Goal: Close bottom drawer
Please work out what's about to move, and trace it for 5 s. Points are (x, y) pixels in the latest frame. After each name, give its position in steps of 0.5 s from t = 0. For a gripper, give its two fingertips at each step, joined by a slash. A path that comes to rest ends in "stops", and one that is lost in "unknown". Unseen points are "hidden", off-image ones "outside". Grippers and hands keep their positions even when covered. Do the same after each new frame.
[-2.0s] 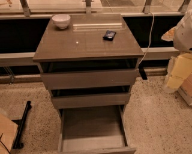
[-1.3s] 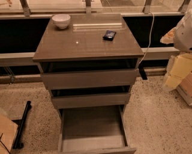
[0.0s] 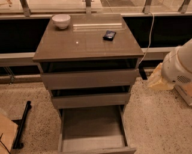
robot gripper with yellow fingers: (148, 82)/(148, 86) (143, 90)/(143, 94) (138, 97)/(138, 101) (132, 106)/(132, 109) (128, 111)/(128, 114) (124, 116)/(124, 119) (121, 121)/(122, 124) (121, 125)/(122, 127) (119, 128)/(119, 130) (120, 132)/(121, 134) (120, 133)/(120, 136)

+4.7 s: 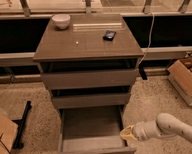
robot gripper with yellow fingers: (120, 133)/(121, 135) (119, 133)/(120, 136) (119, 136)/(120, 139) (119, 140)/(120, 143) (119, 142)/(120, 144) (119, 143)/(120, 146) (122, 148)/(123, 151) (123, 151)/(123, 153) stops

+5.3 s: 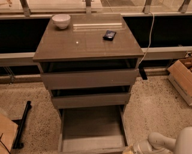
grey bottom drawer: (94, 131) (94, 129) (93, 127) (93, 126) (93, 125) (93, 124) (92, 122) (92, 120) (92, 117) (92, 115) (92, 115)
robot gripper with yellow fingers: (123, 152)/(123, 153) (126, 148)/(125, 153) (127, 143)/(123, 153) (121, 143)/(118, 152) (116, 141)/(115, 146) (113, 138)/(114, 140) (112, 135)/(113, 137) (110, 132)/(111, 134) (108, 126)/(109, 128) (106, 122)/(107, 124) (106, 121)/(106, 123)

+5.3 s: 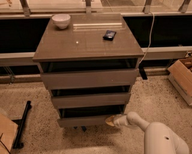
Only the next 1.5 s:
robot gripper with yellow fingers: (106, 121)/(106, 122) (105, 120)/(106, 122) (104, 120)/(105, 122) (107, 115)/(103, 129)

